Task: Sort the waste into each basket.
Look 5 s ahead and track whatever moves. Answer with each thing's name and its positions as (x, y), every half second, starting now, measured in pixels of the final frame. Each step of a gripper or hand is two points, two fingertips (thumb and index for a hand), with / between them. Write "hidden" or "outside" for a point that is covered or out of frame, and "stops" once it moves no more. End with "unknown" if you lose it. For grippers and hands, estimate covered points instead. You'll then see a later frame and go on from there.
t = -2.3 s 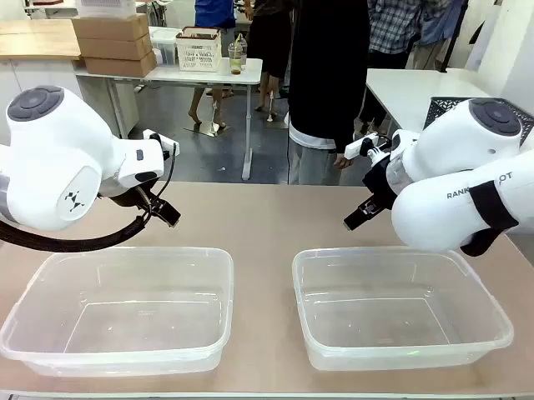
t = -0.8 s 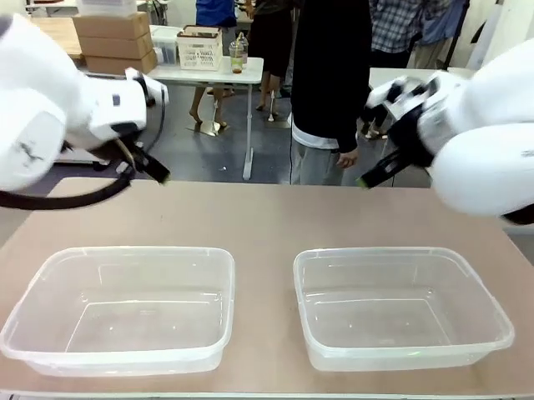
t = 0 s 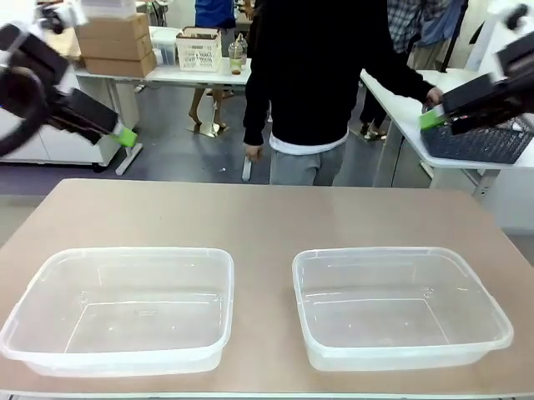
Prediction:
dark gray perforated basket: (479, 130) (453, 173) (443, 206) stops
crushed red can: hidden (464, 166) (451, 203) (452, 204) (456, 205) hidden hidden hidden hidden hidden hidden
hand on the left: (260, 157)/(255, 162) (258, 171)/(254, 178) (273, 177)/(269, 185) (319, 187)/(313, 195) (402, 195)/(392, 206) outside outside outside outside outside outside
hand on the right: (433, 102)/(443, 104) (442, 137)/(457, 134) (451, 165)/(467, 163) outside (439, 168)/(450, 180) outside outside outside outside outside outside
robot's left gripper: (134, 144)/(105, 138) (51, 96)/(38, 136) (69, 104)/(50, 137) outside outside outside outside (18, 204)/outside (43, 269)/outside (52, 277)/(0, 277) (54, 297)/(28, 299)
robot's right gripper: (445, 133)/(416, 125) (483, 133)/(476, 87) (483, 131)/(473, 88) (333, 232)/(299, 204) (300, 250)/(258, 235) (264, 284)/(203, 281) (270, 286)/(212, 283) (266, 309)/(210, 306) (266, 305)/(212, 300) (266, 309)/(212, 304) (251, 316)/(226, 314)

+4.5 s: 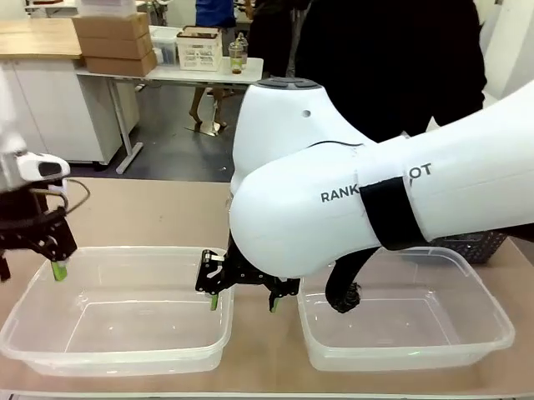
clear plastic bin: (121, 309) (121, 309) (121, 309) (121, 308) (124, 291) (157, 258) (172, 258) (227, 247) (256, 235) stops
crushed red can: hidden hidden hidden hidden hidden (457, 207) (457, 207) (452, 205) (449, 180) (439, 178) (407, 164)
clear plastic cup: hidden hidden hidden hidden (471, 220) (473, 212) hidden hidden (446, 198) (442, 199) (451, 207)
hand on the left: outside outside outside outside outside (438, 192)/(426, 202) (433, 185)/(422, 194) (454, 199)/(445, 215) (449, 182)/(437, 197) outside outside
hand on the right: outside outside outside outside outside outside (446, 177)/(476, 209) (450, 182)/(469, 205) (457, 174)/(468, 199) (454, 187)/(475, 211) (443, 183)/(460, 200)
robot's left gripper: (52, 277)/(0, 277) (54, 297)/(28, 299) (56, 283)/(30, 285) (40, 291)/(37, 291) (35, 276)/(32, 276) (63, 241)/(59, 242) (79, 242)/(76, 243) (134, 225)/(131, 225) (177, 204)/(174, 205) stops
robot's right gripper: (266, 309)/(212, 304) (251, 316)/(226, 314) (236, 315)/(229, 315) (228, 308)/(223, 308) (231, 297)/(226, 297) (277, 260)/(271, 259) (289, 263)/(283, 262) (340, 243)/(335, 242) (369, 238)/(364, 236) (364, 239)/(359, 238) (364, 240)/(360, 238)

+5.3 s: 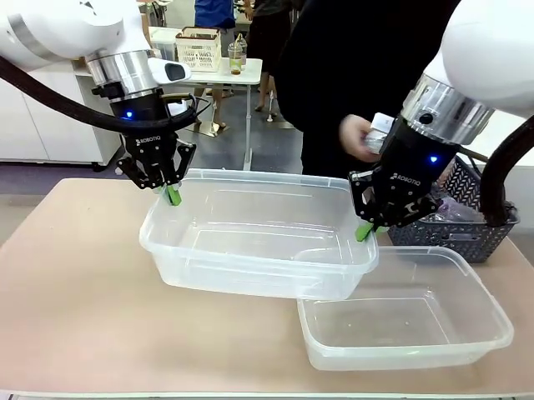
clear plastic bin: (259, 235) (259, 235) (259, 235) (259, 235) (259, 235) (259, 235) (259, 235) (259, 235) (259, 235) (259, 221) (259, 198)
crushed red can: (380, 148) (288, 213) (302, 249) (315, 259) (318, 262) (317, 263) (316, 264) (316, 264) (317, 264) (317, 249) (315, 225)
flattened red can: hidden hidden hidden (369, 139) (329, 157) (298, 197) (309, 229) (309, 228) (309, 228) (308, 216) (307, 196)
crushed black Pepsi can: hidden hidden hidden hidden hidden hidden hidden (261, 180) (234, 244) (222, 241) (220, 217)
clear plastic cup: (461, 213) (471, 213) (474, 214) (475, 215) (479, 216) stops
hand on the left: (375, 130)/(377, 157) (291, 182)/(274, 193) (360, 146)/(350, 160) (378, 125)/(376, 148) (339, 127)/(326, 145) (341, 131)/(326, 148) (347, 123)/(334, 152) (284, 153)/(239, 164) (274, 160)/(236, 164) (247, 146)/(241, 169) (209, 131)/(237, 176)
hand on the right: (436, 171)/(441, 183) (428, 187)/(434, 198) outside (446, 174)/(443, 198) (441, 190)/(448, 210) (436, 205)/(454, 222) outside outside outside outside (348, 137)/(323, 181)
robot's left gripper: (175, 204)/(172, 204) (175, 204)/(172, 205) (175, 204)/(172, 204) (175, 204)/(172, 204) (175, 204)/(172, 205) (175, 204)/(172, 205) (175, 204)/(172, 205) (175, 204)/(172, 205) (175, 204)/(172, 205) (175, 205)/(172, 206) (182, 178)/(179, 178)
robot's right gripper: (364, 240)/(360, 238) (364, 240)/(360, 238) (365, 240)/(360, 238) (365, 240)/(360, 238) (365, 240)/(360, 239) (365, 240)/(360, 238) (365, 240)/(360, 238) (365, 240)/(360, 238) (365, 240)/(360, 238) (365, 240)/(360, 238) (355, 211)/(351, 210)

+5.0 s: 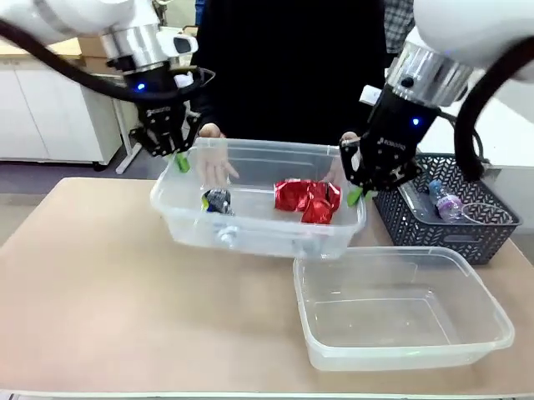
clear plastic bin: (259, 198) (259, 187) (261, 184) (265, 184) (267, 183) (270, 182) (273, 183) (274, 187) (249, 176) (174, 191) (98, 205)
crushed red can: (315, 225) (311, 212) (310, 207) (311, 207) (312, 205) (314, 204) (316, 205) (316, 209) (286, 202) (204, 216) (122, 230)
flattened red can: (307, 196) (303, 185) (302, 183) (305, 183) (305, 182) (306, 181) (308, 183) (311, 187) (288, 181) (192, 200) (96, 219)
crushed black Pepsi can: (220, 217) (222, 206) (225, 202) (229, 202) (232, 202) (235, 201) (238, 202) (239, 203) (221, 183) (169, 187) (116, 191)
hand on the left: (209, 131)/(237, 176) (207, 127)/(232, 174) (208, 127)/(230, 173) (212, 127)/(231, 173) (211, 129)/(231, 174) (211, 130)/(232, 173) (213, 132)/(235, 175) (216, 134)/(235, 176) (200, 124)/(208, 159) (164, 134)/(156, 147) (127, 145)/(103, 136)
hand on the right: (348, 137)/(323, 181) (338, 137)/(322, 174) (331, 139)/(319, 174) (332, 139)/(321, 173) (331, 137)/(320, 172) (332, 137)/(320, 171) (335, 140)/(322, 173) (340, 146)/(329, 180) (339, 144)/(334, 179) (325, 157)/(325, 180) (310, 171)/(316, 180)
robot's left gripper: (182, 178)/(179, 178) (192, 169)/(190, 170) (190, 163)/(188, 164) (205, 155)/(171, 161) (208, 143)/(169, 150) (197, 152)/(156, 157) (200, 149)/(159, 155) (192, 145)/(150, 150) (165, 172)/(123, 170) (258, 195)/(203, 206) (326, 263)/(269, 271)
robot's right gripper: (355, 211)/(351, 210) (344, 190)/(340, 188) (346, 186)/(342, 184) (365, 184)/(329, 171) (372, 155)/(335, 134) (370, 143)/(336, 124) (370, 144)/(336, 125) (401, 140)/(366, 119) outside/(500, 188) (516, 246)/(472, 246) (519, 274)/(473, 273)

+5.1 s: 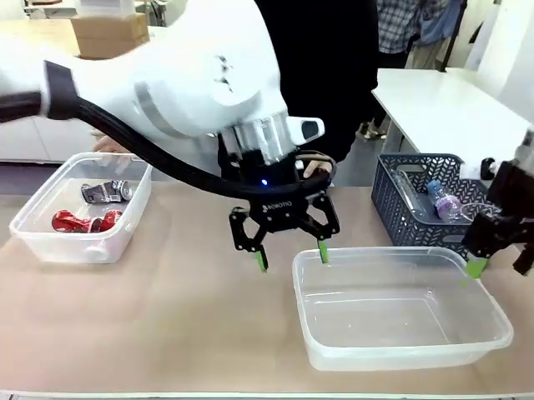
clear plastic bin: (398, 308) (398, 308) (398, 308) (400, 307) (401, 311) (366, 295) (302, 258) (276, 246) (277, 250) stops
clear plastic cup: (481, 217) hidden hidden (457, 177) (447, 202) hidden (440, 204) (440, 191) (440, 173) hidden (317, 213)
large clear bottle with black neck ring: (414, 197) (414, 197) (414, 197) (418, 201) (420, 203) hidden (436, 208) (437, 208) (438, 208) (438, 206) (438, 202)
hand on the left: (119, 147)/(93, 133) outside (387, 118)/(402, 136) (440, 172)/(443, 193) (434, 193)/(437, 211) (431, 197)/(425, 212) outside outside outside (365, 144)/(345, 172) (319, 153)/(288, 178)
hand on the right: (307, 173)/(315, 180) (322, 167)/(326, 176) (422, 187)/(457, 195) (445, 155)/(456, 171) (433, 164)/(445, 193) outside (437, 185)/(458, 206) (441, 176)/(460, 195) (448, 170)/(462, 185) (446, 187)/(463, 198) (437, 185)/(459, 200)
robot's left gripper: (326, 262)/(269, 270) (336, 306)/(283, 305) (310, 309)/(307, 308) (311, 311)/(294, 310) (303, 312)/(299, 311) (266, 296)/(260, 297) (181, 239)/(175, 240) (178, 233)/(173, 233) stops
robot's right gripper: (519, 274)/(473, 274) (508, 303)/(457, 301) (488, 304)/(484, 303) (484, 300)/(481, 300) (484, 303)/(480, 303) (484, 302)/(481, 301) (391, 251)/(388, 251) (378, 245)/(374, 245) stops

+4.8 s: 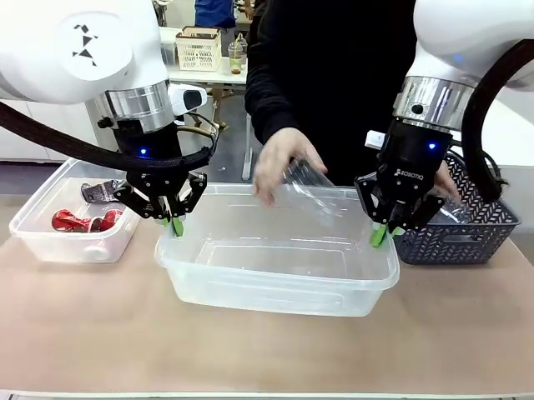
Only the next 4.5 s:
clear plastic bin: (277, 250) (277, 250) (277, 250) (277, 250) (277, 250) (277, 250) (277, 250) (277, 250) (277, 250) (269, 223)
clear plastic cup: (310, 190) (326, 248) (325, 260) (322, 262) (307, 262) (308, 262) (308, 263) (309, 263) (309, 262) (302, 234)
large clear bottle with black neck ring: (438, 202) hidden (312, 105) (295, 205) (274, 232) (272, 231) (271, 231) (270, 231) (270, 231) (261, 208)
small water bottle with purple label: hidden hidden hidden hidden hidden hidden hidden (230, 254) (231, 255) (242, 236)
hand on the left: (325, 171)/(271, 202) (311, 125)/(312, 141) (291, 77)/(274, 101) (282, 162)/(234, 196) (342, 107)/(340, 147) (297, 116)/(295, 147) (252, 125)/(249, 147) (215, 132)/(215, 150) (210, 128)/(230, 165) (209, 138)/(227, 179)
hand on the right: (437, 185)/(459, 200) outside outside outside (376, 117)/(395, 133) (350, 120)/(361, 133) (323, 123)/(327, 133) (308, 125)/(303, 139) (336, 128)/(317, 170) (336, 141)/(315, 187)
robot's left gripper: (178, 234)/(172, 234) (178, 234)/(172, 234) (178, 234)/(172, 234) (178, 234)/(172, 234) (178, 234)/(172, 234) (178, 234)/(172, 234) (178, 234)/(172, 234) (178, 234)/(172, 234) (178, 234)/(172, 234) (183, 203)/(178, 204)
robot's right gripper: (379, 246)/(376, 245) (379, 246)/(376, 245) (379, 246)/(376, 245) (379, 246)/(376, 245) (379, 246)/(376, 245) (379, 246)/(376, 245) (379, 246)/(376, 245) (379, 246)/(376, 245) (379, 246)/(376, 245) (356, 212)/(353, 211)

